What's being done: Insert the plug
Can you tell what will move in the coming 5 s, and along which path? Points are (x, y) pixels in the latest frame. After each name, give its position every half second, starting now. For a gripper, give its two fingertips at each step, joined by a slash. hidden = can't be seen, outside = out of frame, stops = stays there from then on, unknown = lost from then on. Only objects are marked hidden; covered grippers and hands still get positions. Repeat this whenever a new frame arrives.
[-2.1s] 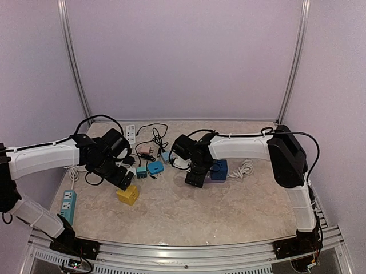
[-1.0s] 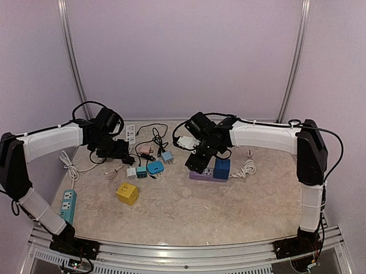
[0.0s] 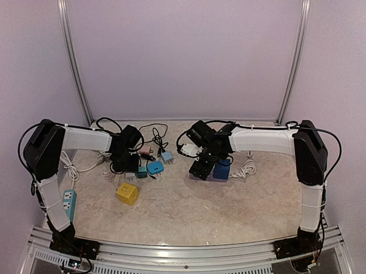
white charger plug with cable: (130, 175) hidden hidden (146, 125) (166, 131) (176, 129) (186, 139) (199, 155) (205, 167) (207, 170) (206, 163)
robot's left gripper: (124, 170)/(135, 170) (120, 176)/(132, 176) (120, 175)/(129, 175) (136, 125)/(145, 131) (165, 123)/(173, 134) (171, 124)/(179, 135) (160, 118)/(180, 143) (109, 116)/(133, 131) (120, 126)/(142, 141) (126, 129)/(148, 144) (135, 133)/(155, 149)
robot's right gripper: (195, 176)/(204, 159) (195, 176)/(205, 159) (196, 176)/(205, 159) (189, 127)/(203, 121) (176, 118)/(186, 118) (166, 130)/(171, 130) (171, 129)/(173, 127) (198, 157)/(199, 153) (204, 169)/(204, 164) stops

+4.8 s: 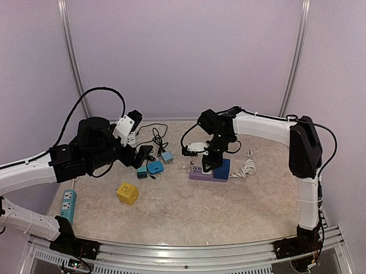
white charger plug with cable: (207, 170) (205, 149) (202, 138) (200, 135) (200, 134) (200, 135) (202, 136) (197, 138) stops
robot's left gripper: (131, 131)/(152, 148) (151, 129)/(168, 149) (184, 132)/(194, 156) (193, 130)/(198, 143) (194, 133)/(198, 144) (177, 120)/(189, 145) (186, 141)/(194, 162) (185, 134)/(192, 148) (190, 134)/(196, 148) (194, 137)/(198, 146) (193, 136)/(197, 149)
robot's right gripper: (206, 170)/(207, 166) (202, 158)/(203, 153) (203, 136)/(203, 130) (202, 138)/(201, 131) (201, 137)/(200, 130) (201, 136)/(200, 130) (196, 140)/(197, 135) (196, 140)/(197, 135) (195, 140)/(196, 136) (196, 141)/(196, 136) (197, 144)/(196, 138)

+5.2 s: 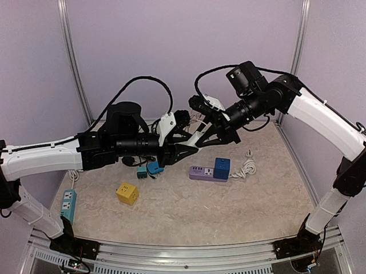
white charger plug with cable: (196, 140) (195, 140) (190, 137) (193, 135) (194, 136) (195, 141) (200, 150) (204, 158) (207, 157) stops
robot's left gripper: (193, 138)/(197, 149) (193, 142)/(195, 148) (188, 137)/(191, 143) (192, 134)/(195, 140) (193, 136)/(196, 142) (153, 121)/(173, 141) (145, 129)/(165, 148) (131, 129)/(153, 143) (98, 142)/(119, 145) (122, 145)/(147, 158) (160, 134)/(177, 148)
robot's right gripper: (197, 144)/(195, 138) (196, 145)/(195, 138) (196, 135)/(196, 115) (195, 136)/(193, 125) (195, 135)/(194, 129) (194, 149)/(195, 143) (201, 160)/(203, 155) (202, 158)/(204, 153) (206, 154)/(208, 149) (210, 156)/(212, 152) (206, 159)/(207, 155)

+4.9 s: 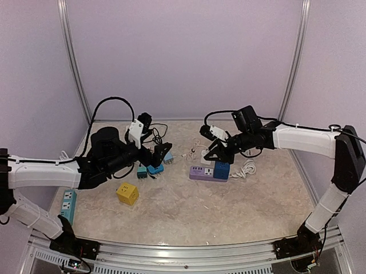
white charger plug with cable: (206, 157) (207, 156) (208, 155) (208, 154) (209, 154) (210, 155) (208, 154) (207, 157) (208, 161) (208, 165) (208, 168)
robot's left gripper: (152, 132)/(171, 145) (185, 136)/(193, 153) (195, 142)/(199, 159) (201, 152)/(204, 165) (204, 152)/(206, 159) (205, 154)/(206, 159) (201, 153)/(203, 157) (200, 158)/(202, 162) (201, 159)/(202, 163) (197, 154)/(202, 165) (185, 152)/(195, 167)
robot's right gripper: (206, 157)/(207, 153) (206, 156)/(206, 151) (207, 156)/(208, 151) (208, 153)/(209, 148) (209, 154)/(209, 149) (209, 157)/(209, 151) (207, 160)/(208, 149) (206, 162)/(206, 153) (204, 161)/(204, 155) (204, 159)/(204, 155) (206, 167)/(206, 163)

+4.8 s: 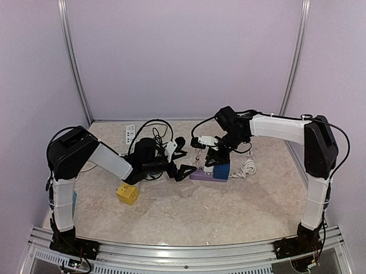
robot's left gripper: (186, 154)/(196, 169) (184, 152)/(195, 166) (184, 151)/(194, 166) (184, 150)/(194, 165) (187, 155)/(195, 169) (194, 152)/(201, 170) (208, 146)/(210, 164) (210, 163)/(211, 175) (211, 164)/(212, 173) (214, 169)/(215, 177) (209, 163)/(211, 179)
robot's right gripper: (207, 165)/(207, 161) (206, 167)/(206, 163) (206, 168)/(207, 164) (207, 170)/(207, 166) (207, 172)/(208, 165) (206, 174)/(210, 157) (224, 153)/(234, 138) (235, 151)/(248, 152) (234, 158)/(243, 160) (227, 164)/(233, 166) (226, 163)/(232, 165)

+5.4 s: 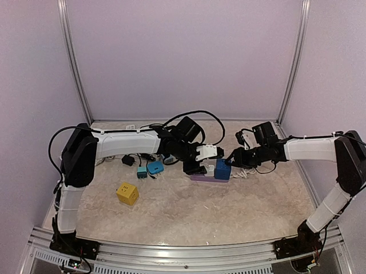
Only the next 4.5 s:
white charger plug with cable: (209, 171) (209, 170) (208, 171) (204, 172) (199, 172) (195, 174) (191, 176) stops
purple power strip: (209, 175) (209, 175) (208, 175) (203, 176) (199, 178) (195, 179) (191, 181) stops
dark blue cube adapter: (223, 170) (222, 169) (221, 169) (216, 168) (212, 167) (207, 169) (204, 172) stops
robot's left gripper: (204, 160)/(205, 173) (205, 163)/(205, 172) (206, 167)/(206, 172) (201, 167)/(201, 172) (196, 169)/(197, 173) (196, 169)/(197, 173) (189, 160)/(197, 176) (179, 165)/(188, 183) (185, 170)/(193, 183) (180, 182)/(187, 194)
robot's right gripper: (226, 163)/(232, 164) (224, 162)/(230, 163) (223, 161)/(229, 162) (217, 159)/(221, 160) (210, 159)/(214, 160) (210, 159)/(215, 160) (203, 167)/(210, 167) stops

